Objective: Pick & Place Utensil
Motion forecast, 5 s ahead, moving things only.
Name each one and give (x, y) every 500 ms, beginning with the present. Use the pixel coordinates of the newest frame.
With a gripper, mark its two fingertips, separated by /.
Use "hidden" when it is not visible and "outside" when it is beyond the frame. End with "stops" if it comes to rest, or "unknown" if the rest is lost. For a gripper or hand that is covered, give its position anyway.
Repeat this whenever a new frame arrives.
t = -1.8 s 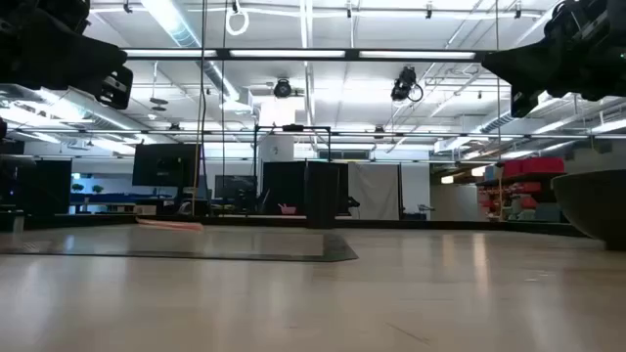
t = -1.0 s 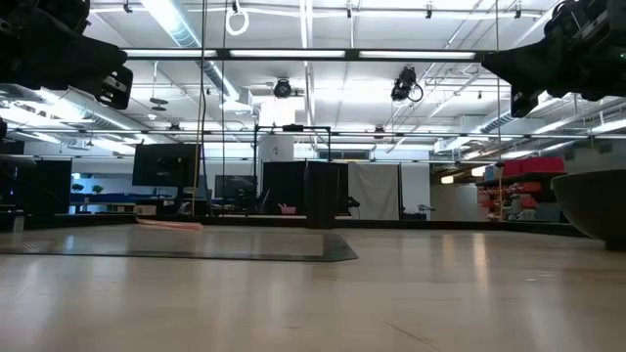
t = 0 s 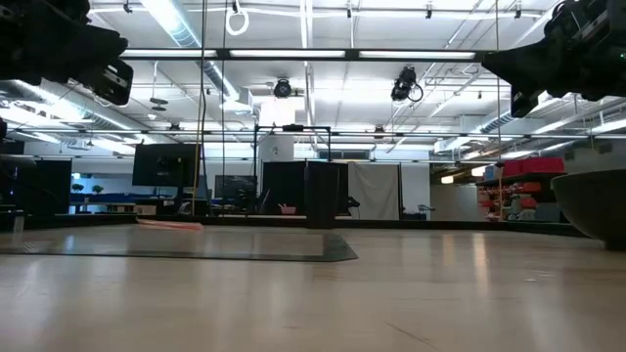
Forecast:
dark bowl: (624, 208) (624, 208) (624, 208) (624, 208) (624, 208) (624, 208) (624, 208) (592, 192) (537, 165) (470, 143) (358, 143)
robot's left gripper: (126, 43)/(119, 37) (123, 20)/(116, 13) (130, 24)/(124, 17) stops
robot's right gripper: (481, 63)/(480, 64) (480, 64)/(479, 65) (480, 22)/(480, 22) (460, 80)/(460, 80) (543, 98)/(544, 99) (584, 158)/(600, 155) (571, 184)/(587, 184) (604, 203)/(614, 202) (579, 169)/(580, 170) (437, 126)/(437, 126) (305, 120)/(305, 120)

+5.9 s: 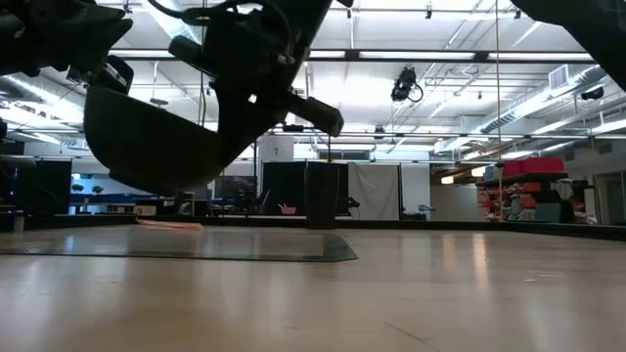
dark bowl: (156, 143) (176, 170) (173, 183) (174, 192) (166, 198) (164, 190) (162, 185) (162, 186) (160, 189) (160, 186) (156, 195)
robot's right gripper: (225, 164)/(225, 164) (232, 186)/(232, 185) (230, 201)/(229, 201) (227, 206)/(223, 204) (216, 195)/(209, 189) (204, 189)/(199, 184) (199, 178)/(196, 176) (201, 179)/(199, 178) (186, 171)/(184, 169) (188, 173)/(186, 171) (190, 191)/(186, 186)

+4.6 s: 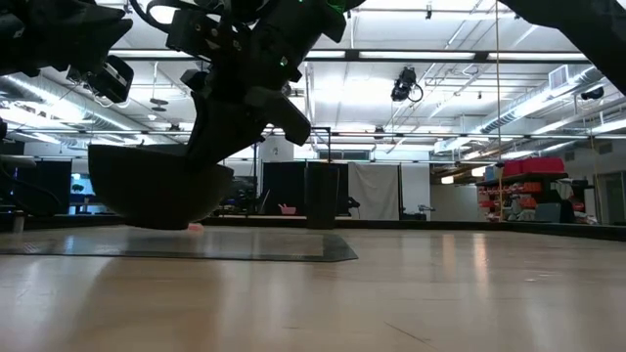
dark bowl: (160, 186) (154, 196) stops
robot's right gripper: (188, 174)/(186, 172) (187, 186)/(182, 180) (172, 172)/(164, 158) (208, 21)/(212, 16) (297, 38)/(309, 41) (314, 135)/(343, 142) (319, 162)/(345, 165) (312, 168)/(338, 171) (307, 163)/(331, 165) (321, 170)/(342, 168) (315, 174)/(336, 177)

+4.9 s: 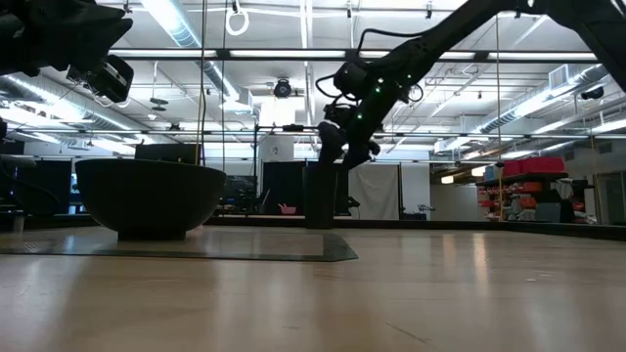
tall dark cup: (319, 197) (314, 197) (311, 196) (309, 189) (302, 164) (307, 162) (304, 174) (294, 184) (289, 187) stops
robot's right gripper: (316, 170)/(337, 173) (302, 170)/(324, 173) (294, 173)/(315, 176) (291, 152)/(308, 156) (268, 114)/(290, 116) (276, 114)/(306, 120) (272, 134)/(304, 142) (268, 146)/(297, 152) (265, 145)/(298, 152) (262, 145)/(297, 152) (267, 153)/(301, 159)

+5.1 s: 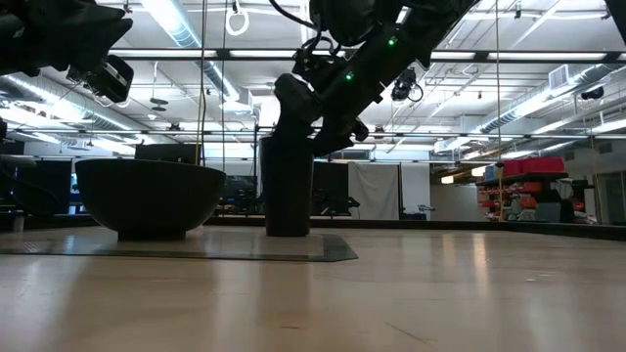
robot's left gripper: (130, 24)/(123, 17) (130, 24)/(123, 17) (130, 24)/(123, 17) (130, 24)/(123, 17) (130, 24)/(123, 17) (130, 24)/(123, 17) (130, 21)/(123, 14) (124, 8)/(118, 0) outside outside outside
robot's right gripper: (267, 153)/(300, 160) (274, 164)/(307, 171) (283, 176)/(312, 182) (299, 194)/(326, 195) (315, 212)/(338, 200) (307, 206)/(330, 195) (305, 208)/(328, 199) (354, 159)/(373, 158) (357, 115)/(383, 119) stops

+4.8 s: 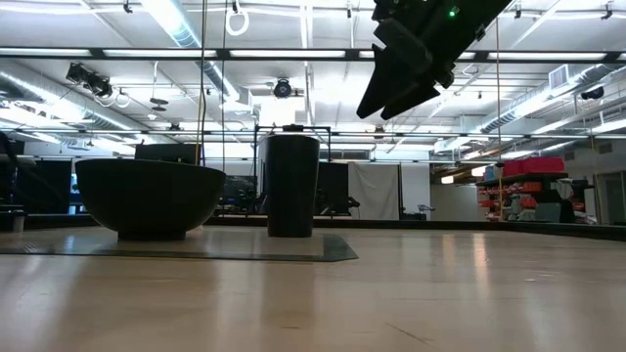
gray utensil: hidden hidden hidden hidden hidden (20, 138) (58, 148) (96, 158) (135, 168) (142, 169) (148, 170)
robot's left gripper: outside outside outside outside outside outside (95, 118)/(94, 118) (107, 152)/(106, 151) (110, 173)/(109, 173) (116, 183)/(115, 183) (125, 185)/(121, 185)
robot's right gripper: (358, 117)/(382, 118) (357, 116)/(381, 117) (353, 113)/(378, 116) (354, 113)/(378, 117) (358, 109)/(378, 114) (369, 104)/(386, 111) (419, 107)/(432, 119) (427, 91)/(441, 108) (425, 88)/(440, 107) stops

